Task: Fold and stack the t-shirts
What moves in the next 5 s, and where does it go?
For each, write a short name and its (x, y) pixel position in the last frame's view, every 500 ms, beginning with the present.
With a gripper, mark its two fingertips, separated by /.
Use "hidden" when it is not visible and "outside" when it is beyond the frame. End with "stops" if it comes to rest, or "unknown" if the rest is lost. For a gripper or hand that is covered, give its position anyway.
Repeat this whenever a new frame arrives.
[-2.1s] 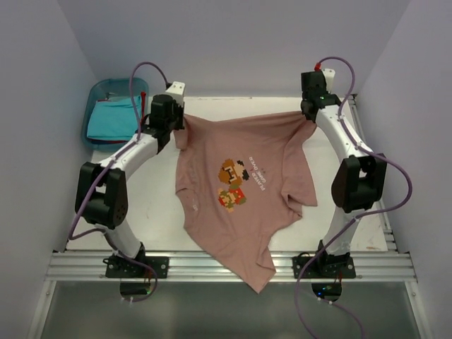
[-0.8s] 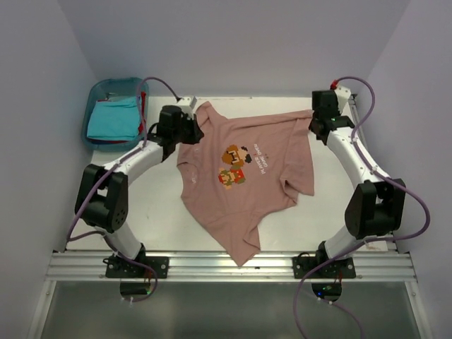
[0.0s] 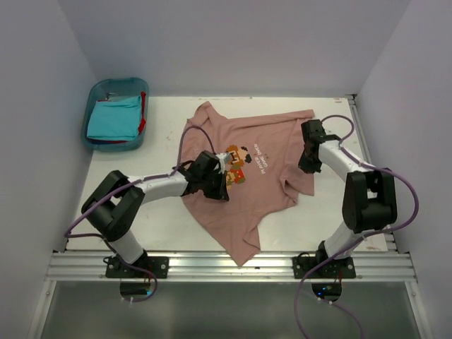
pink t-shirt with pixel print: (242, 170) (243, 174) (243, 178) (243, 180) stops
robot's left gripper: (228, 199)/(228, 199) (226, 204)/(226, 204) (211, 211)/(211, 211) (191, 208)/(191, 208) (194, 189)/(194, 189) (208, 206)/(208, 206) (210, 224)/(210, 224) (209, 228)/(209, 228) (203, 225)/(203, 225) (214, 187)/(214, 187) (182, 160)/(185, 160)
robot's right gripper: (307, 171)/(307, 171) (307, 181)/(307, 181) (325, 195)/(325, 195) (330, 199)/(330, 199) (335, 195)/(335, 195) (313, 172)/(313, 172) (316, 193)/(316, 193) (323, 194)/(323, 194) (319, 192)/(319, 192) (266, 177)/(274, 177) (232, 224)/(242, 219)

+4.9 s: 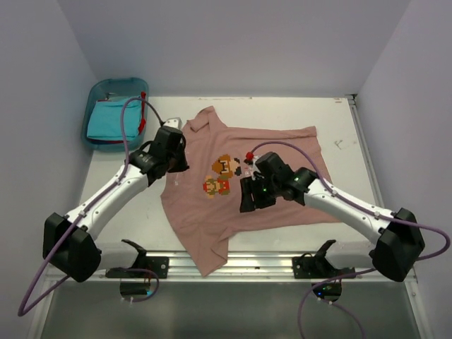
robot's left gripper: (184, 164)/(186, 164) (180, 169)/(182, 168) (177, 171)/(178, 170) (175, 171)/(176, 171) (176, 172)/(177, 172) (193, 183)/(193, 183) (213, 233)/(213, 233) (208, 235)/(208, 235) (181, 243)/(181, 243) (197, 179)/(197, 179) (189, 127)/(189, 127)
robot's right gripper: (241, 210)/(252, 206) (214, 247)/(222, 240) (214, 243)/(220, 239) (221, 244)/(221, 244) (241, 245)/(241, 245) (244, 251)/(264, 239) (263, 200)/(274, 199) (285, 181)/(300, 183) (289, 174)/(308, 178) (299, 170)/(299, 170) (299, 130)/(299, 130)

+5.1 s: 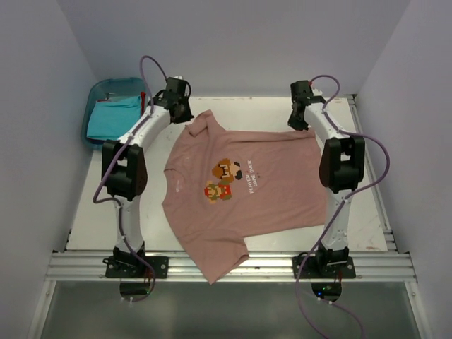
pink t-shirt with pixel print: (246, 188) (246, 188) (246, 188) (245, 187) (242, 181) stops
robot's left gripper: (188, 120)/(188, 120) (191, 126)/(195, 125) (189, 127)/(194, 126) (192, 130)/(192, 130) (187, 109)/(187, 109) (178, 109)/(185, 108) (188, 123)/(193, 122) (188, 117)/(194, 116) (189, 117)/(194, 116) (190, 121)/(194, 120) (192, 121)/(192, 121)
robot's right gripper: (298, 129)/(298, 129) (299, 142)/(299, 142) stops

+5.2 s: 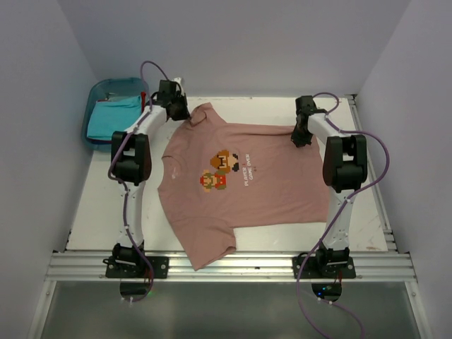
robot's left gripper: (190, 117)/(190, 117) (179, 92)/(189, 90) (178, 104)/(189, 102) (200, 122)/(200, 122) (218, 156)/(218, 156) (253, 157)/(253, 157) (261, 171)/(261, 171) (257, 174)/(257, 174) (253, 177)/(253, 177) (246, 172)/(246, 172) (221, 132)/(221, 132)
robot's right gripper: (299, 146)/(299, 146) (299, 146)/(299, 146) (299, 145)/(299, 145) (299, 128)/(299, 128) (304, 138)/(304, 138) (304, 134)/(304, 134) (300, 138)/(300, 138) (292, 133)/(292, 133) (289, 121)/(289, 121) (304, 117)/(304, 117) (310, 118)/(310, 118)

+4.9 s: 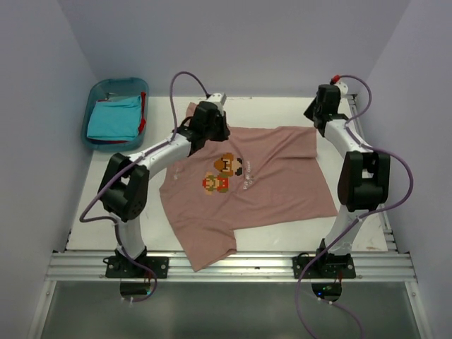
pink t-shirt with pixel print: (241, 179) (241, 179) (238, 173) (236, 171) (233, 169) (232, 165) stops
robot's left gripper: (229, 133)/(229, 133) (199, 134)/(199, 134) (193, 127)/(193, 127) (186, 116)/(187, 116) (183, 133)/(183, 133) (184, 120)/(185, 120) (174, 112)/(190, 106) (160, 114)/(178, 108) (176, 207)/(192, 202) (173, 233)/(188, 225) (175, 240)/(190, 231)
robot's right gripper: (311, 111)/(311, 111) (304, 139)/(304, 139) (300, 137)/(300, 137) (299, 127)/(299, 127) (300, 135)/(300, 135) (299, 129)/(299, 129) (295, 120)/(310, 128) (309, 109)/(331, 121) (306, 175)/(330, 186) (305, 186)/(329, 196) (303, 186)/(327, 196)

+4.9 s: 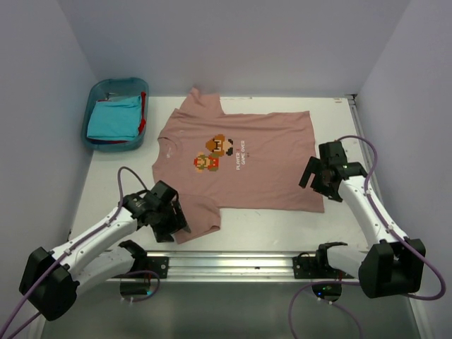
robot's left gripper: (174, 239)/(190, 230) (178, 238)/(186, 234) (177, 240)/(183, 236) (176, 244)/(183, 240) (181, 243)/(181, 243) (182, 223)/(182, 223) (180, 220)/(180, 220) (178, 212)/(178, 212) stops
robot's right gripper: (304, 186)/(329, 197) (302, 187)/(325, 197) (302, 188)/(325, 198) (302, 188)/(325, 198) (302, 188)/(325, 198) (305, 188)/(328, 199) (304, 200)/(326, 212) (316, 196)/(334, 214) (319, 200)/(334, 217) (321, 205)/(331, 215) (323, 208)/(324, 209)

